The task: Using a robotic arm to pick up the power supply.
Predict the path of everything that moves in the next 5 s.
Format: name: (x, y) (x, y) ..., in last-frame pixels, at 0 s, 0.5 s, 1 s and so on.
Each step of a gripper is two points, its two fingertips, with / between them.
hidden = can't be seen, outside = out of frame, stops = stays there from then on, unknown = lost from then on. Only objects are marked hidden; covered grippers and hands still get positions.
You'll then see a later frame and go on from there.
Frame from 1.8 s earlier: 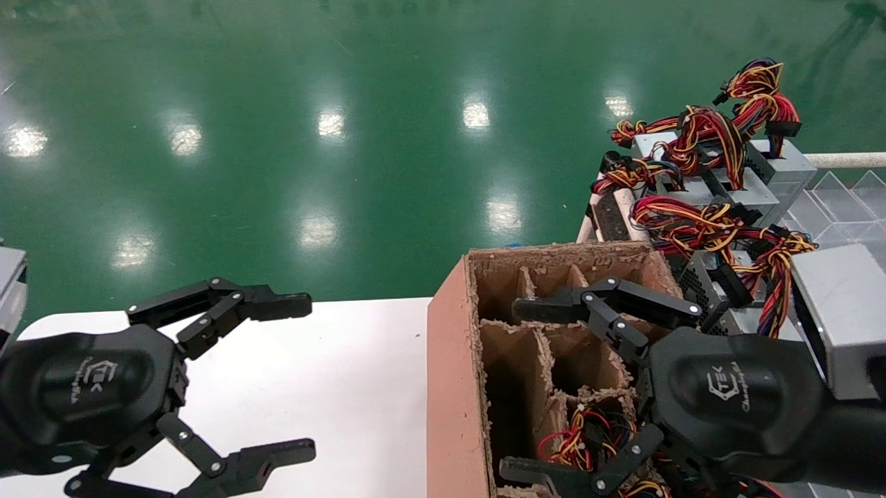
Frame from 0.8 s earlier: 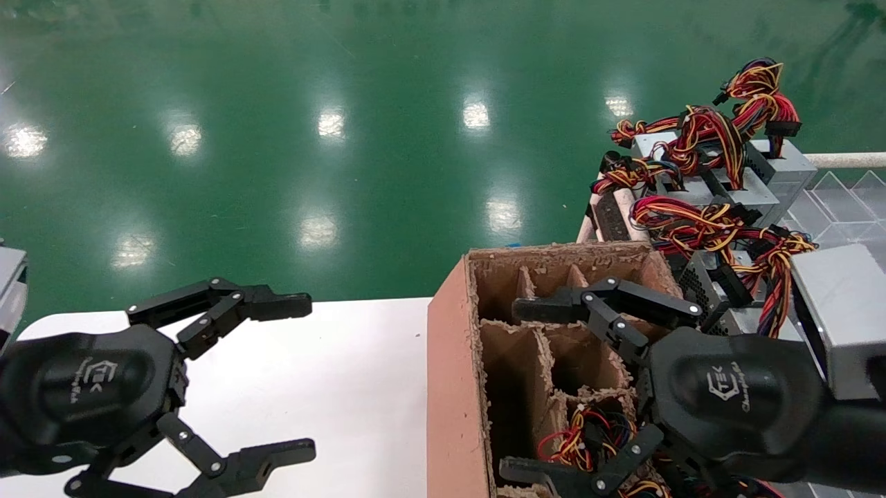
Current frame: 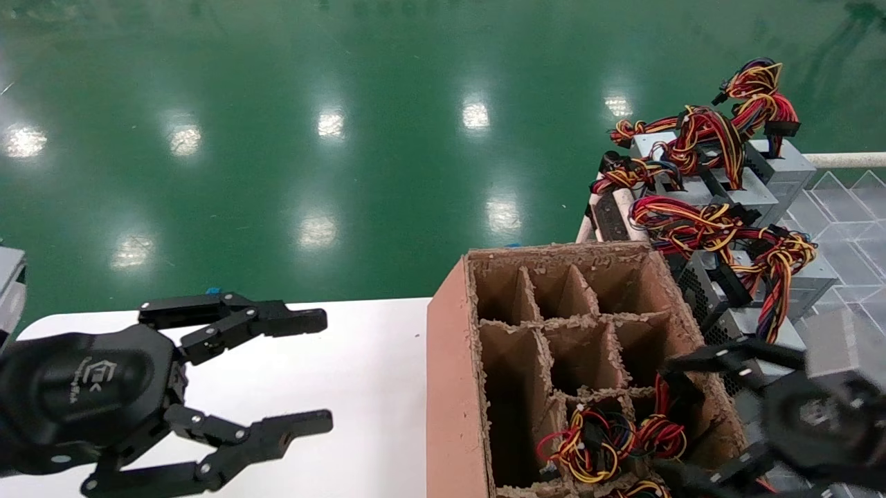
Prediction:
grey power supply with coloured cables: (663, 436) (663, 436) (665, 435) (667, 433) (691, 372) (729, 271) (768, 170) (809, 169) (851, 234) (856, 241) (837, 208)
left gripper: (325, 321)/(331, 421) (335, 346)/(339, 386) (336, 352)/(339, 380) (336, 357)/(338, 374) stops
right gripper: (663, 365)/(653, 468) (667, 378)/(656, 468) (659, 398)/(652, 455) (650, 418)/(647, 443) outside outside outside outside outside outside outside

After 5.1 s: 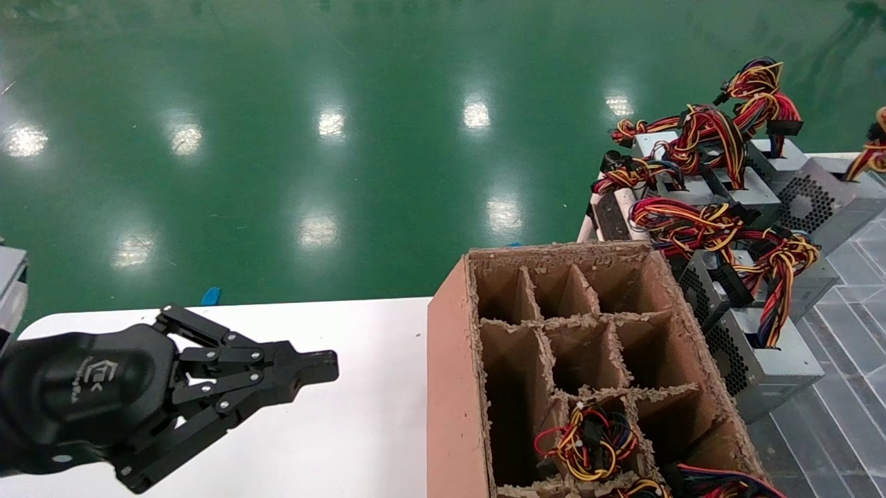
left gripper: (336, 360)/(338, 372) (336, 360)/(338, 372) (338, 360)/(339, 373) (337, 360)/(339, 373) (337, 360)/(338, 372) (336, 360)/(338, 372) (336, 360)/(338, 372) (336, 360)/(338, 372) (336, 354)/(339, 377) (332, 333)/(337, 402) (319, 312)/(324, 434)
right gripper: outside outside outside outside (847, 141)/(844, 151) (851, 135)/(848, 146) (856, 127)/(851, 140) (851, 125)/(847, 134) (817, 88)/(767, 152) (704, 128)/(661, 212) (583, 227)/(560, 344)

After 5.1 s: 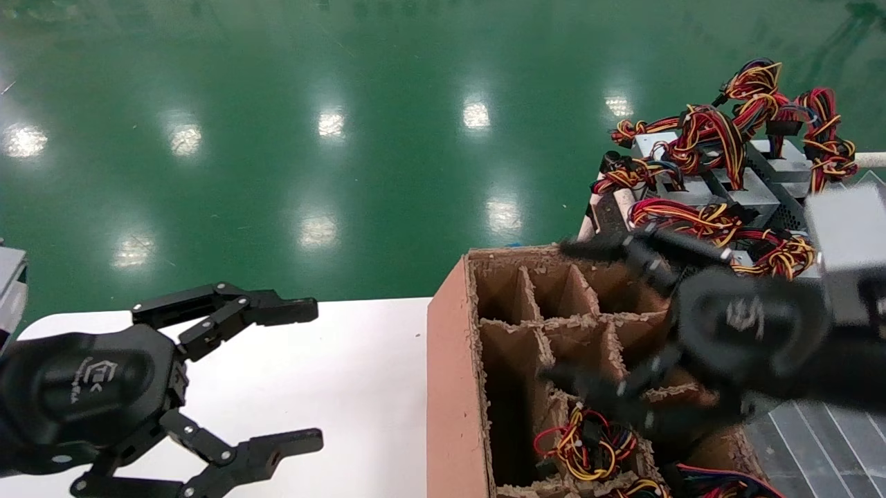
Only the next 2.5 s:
right gripper: (559, 249)/(540, 373) (501, 331)/(505, 497) (507, 321)/(502, 484) (512, 312)/(500, 473) stops

